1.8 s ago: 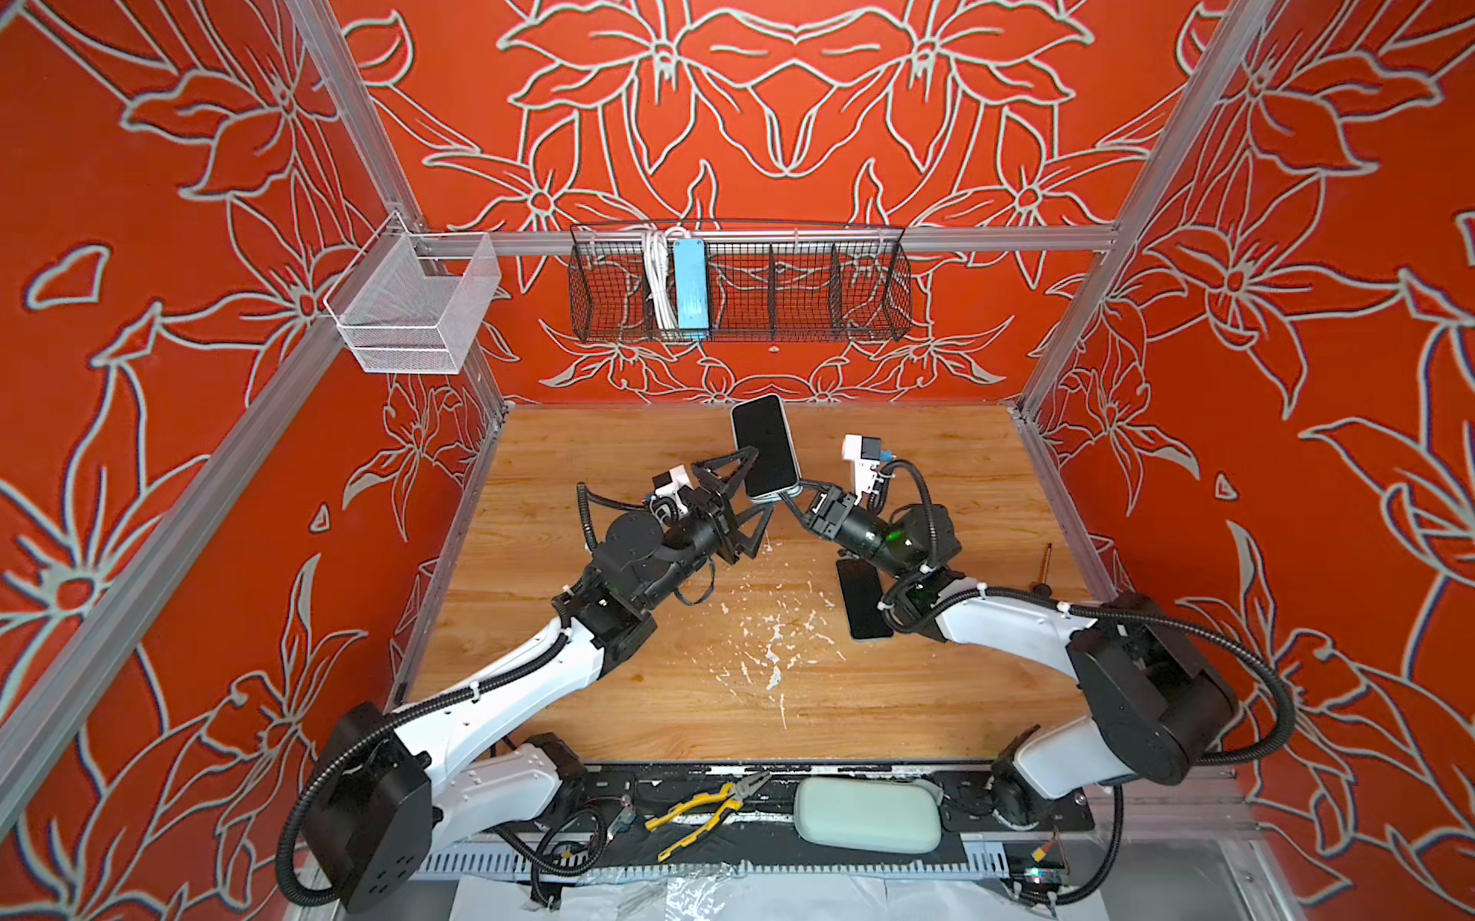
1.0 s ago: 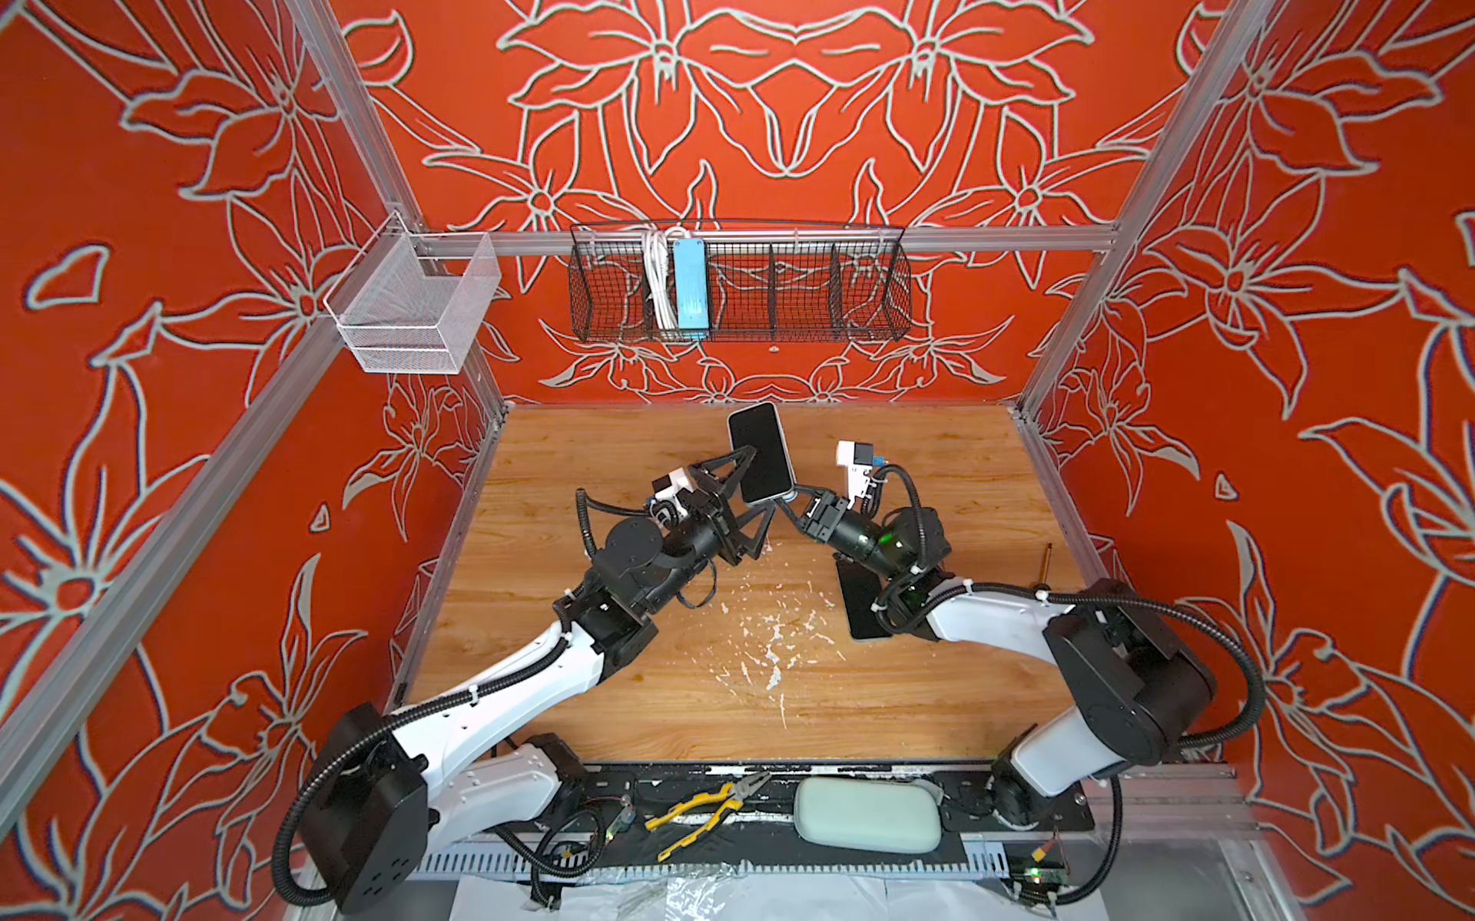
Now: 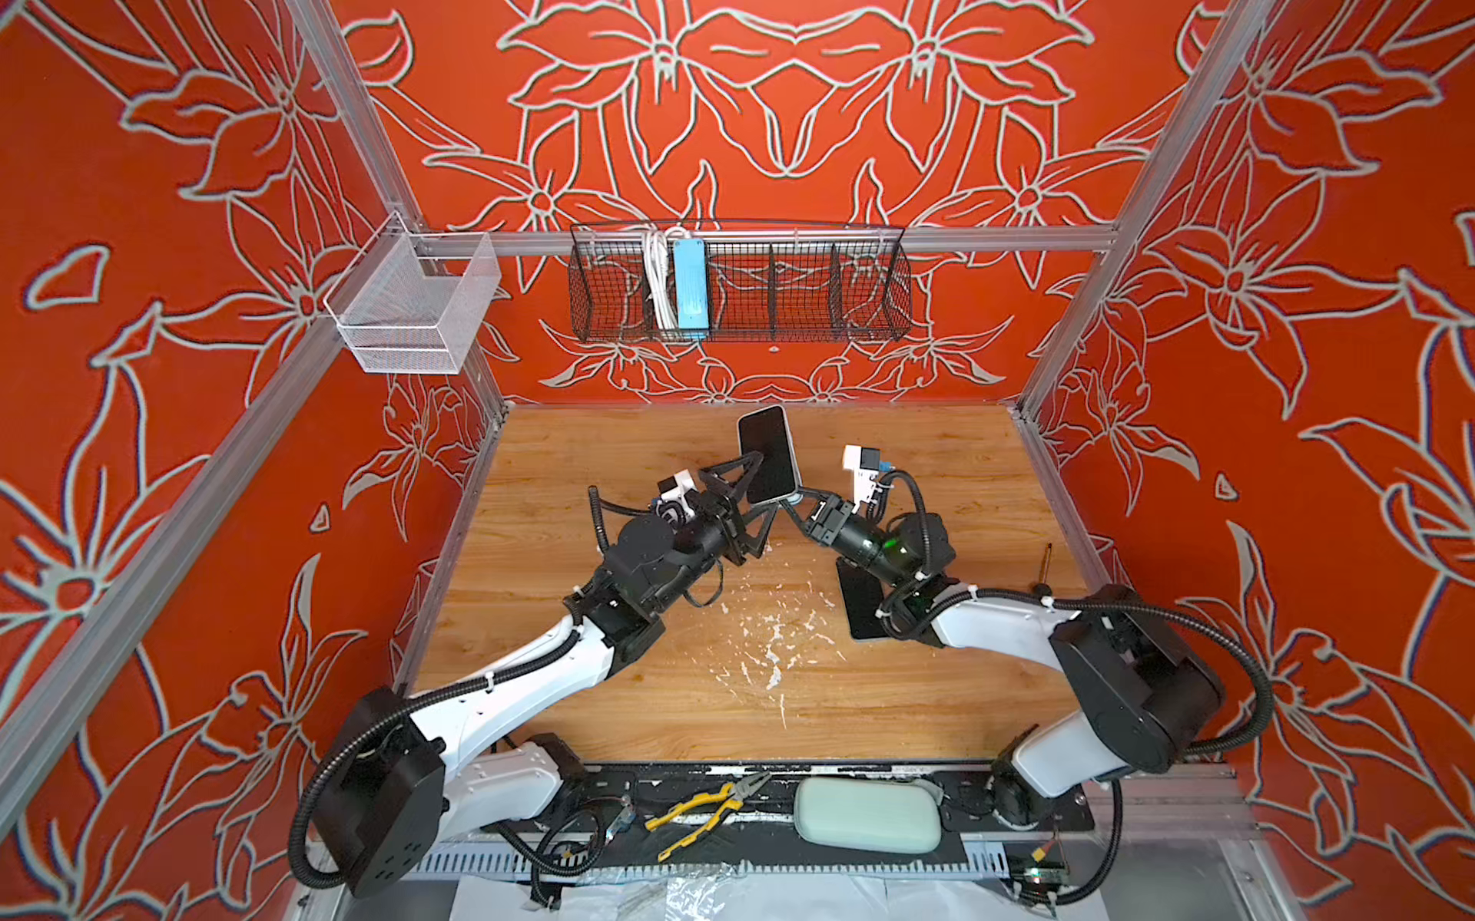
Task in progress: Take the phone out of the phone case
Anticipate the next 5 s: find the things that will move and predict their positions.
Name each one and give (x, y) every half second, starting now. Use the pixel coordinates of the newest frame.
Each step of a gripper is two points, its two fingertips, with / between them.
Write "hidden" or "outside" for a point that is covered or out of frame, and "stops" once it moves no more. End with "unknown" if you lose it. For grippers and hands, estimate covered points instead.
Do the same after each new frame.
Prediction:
black smartphone: (767, 454) (770, 454) (767, 456) (767, 456) (779, 456) (779, 455) (768, 478) (746, 491) stops
light blue phone case: (770, 458) (770, 458) (770, 463) (770, 463) (790, 463) (839, 477) (927, 517) (961, 554) (975, 572) stops
robot's left gripper: (773, 501)/(759, 457) (763, 482)/(757, 456) (764, 467)/(763, 459) (765, 466)/(765, 463) (776, 462)/(775, 459) (770, 456)/(769, 453) (765, 490)/(765, 487) (738, 496)/(739, 494) stops
robot's right gripper: (773, 489)/(773, 490) (774, 490)/(774, 491) (772, 494)/(772, 494) (774, 495)/(774, 496) (790, 498)/(792, 498) (845, 506)/(848, 507) (930, 543)/(933, 546) (966, 581)/(969, 585) (985, 597)/(989, 601) (989, 600)/(993, 603) (994, 603)/(1005, 612)

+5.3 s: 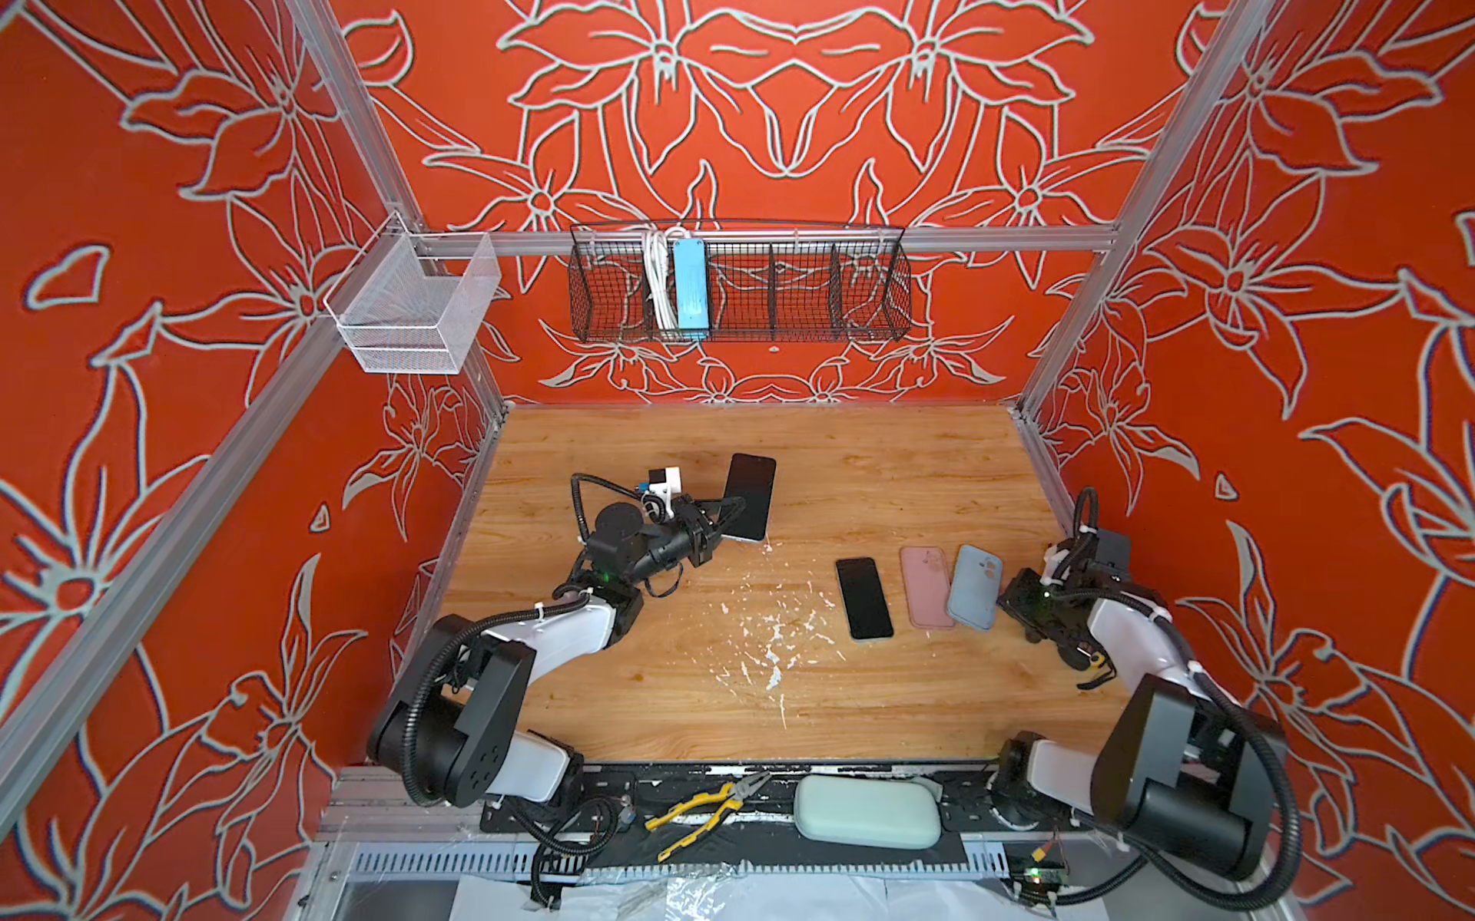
black smartphone: (747, 497) (737, 518) (747, 569) (758, 578) (761, 580) (772, 585) (776, 587) (787, 591) (801, 595) (799, 602) (803, 607)
robot's left gripper: (743, 506)/(743, 504) (734, 528)/(734, 526) (743, 579)/(745, 577) (753, 585)/(755, 583) (756, 587)/(758, 585) (767, 596)/(768, 594) (771, 595)/(773, 593) (785, 602)/(786, 600) (797, 608)/(798, 606) (792, 611)/(797, 604) (787, 621)/(796, 610)
robot's right gripper: (999, 601)/(1012, 611) (957, 589)/(982, 602) (955, 587)/(982, 599) (953, 583)/(983, 595) (951, 591)/(973, 600) (956, 598)/(968, 602) (964, 599)/(973, 602) (957, 583)/(970, 588) stops

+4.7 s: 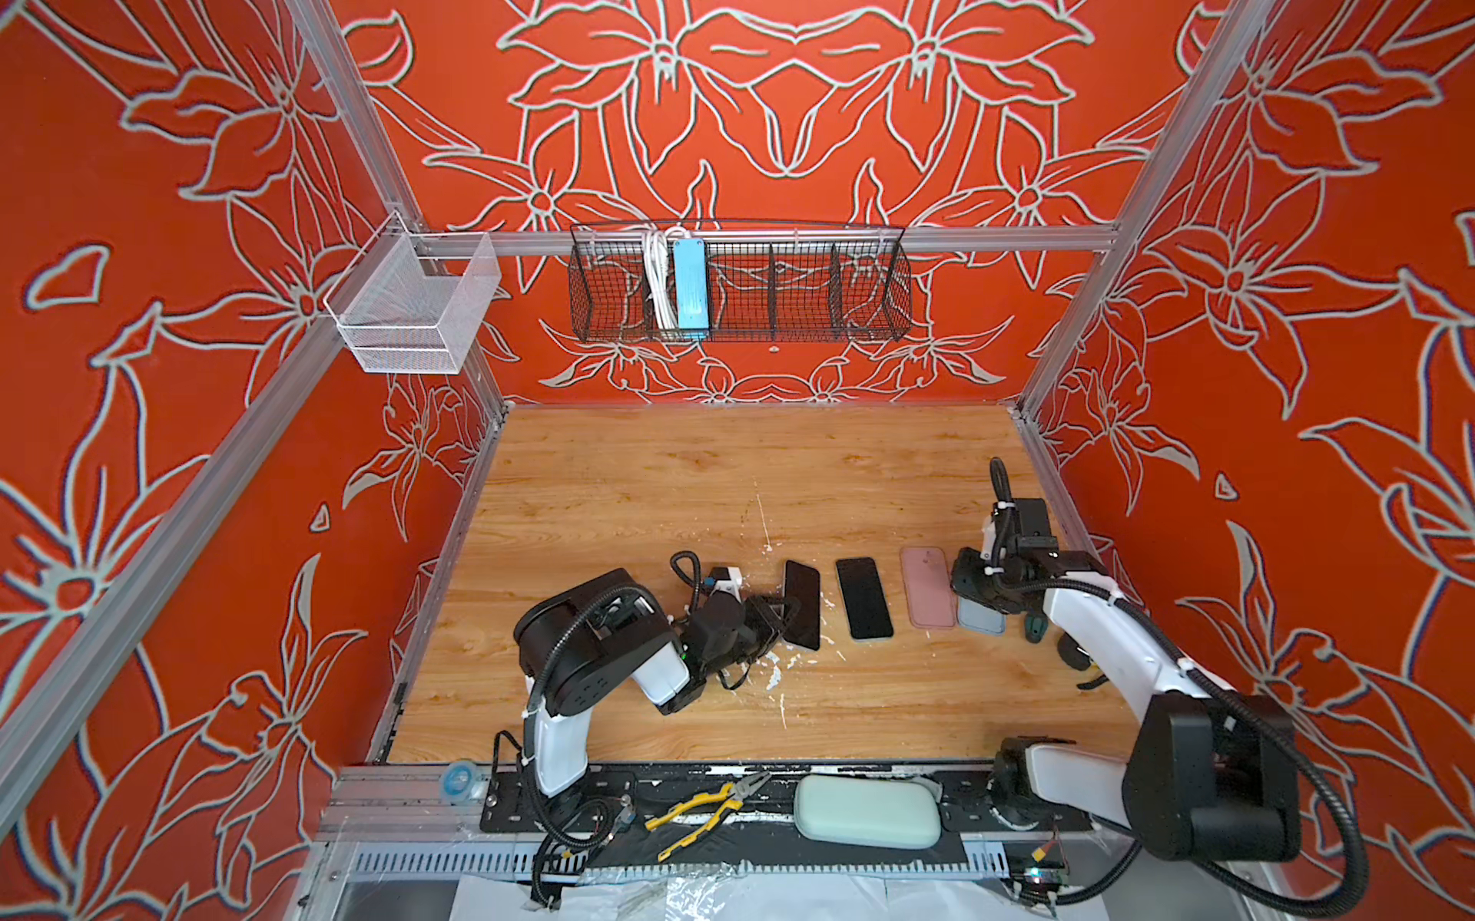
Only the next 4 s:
robot's left gripper: (791, 614)/(798, 604) (781, 621)/(793, 608) (747, 594)/(792, 575) (592, 533)/(650, 515) (523, 585)/(581, 565) (564, 562)/(617, 554) (572, 547)/(625, 544) stops
robot's right gripper: (953, 581)/(966, 586) (950, 581)/(963, 587) (952, 560)/(966, 565) (933, 518)/(984, 534) (927, 506)/(977, 516) (920, 519)/(974, 514) (923, 537)/(977, 534) stops

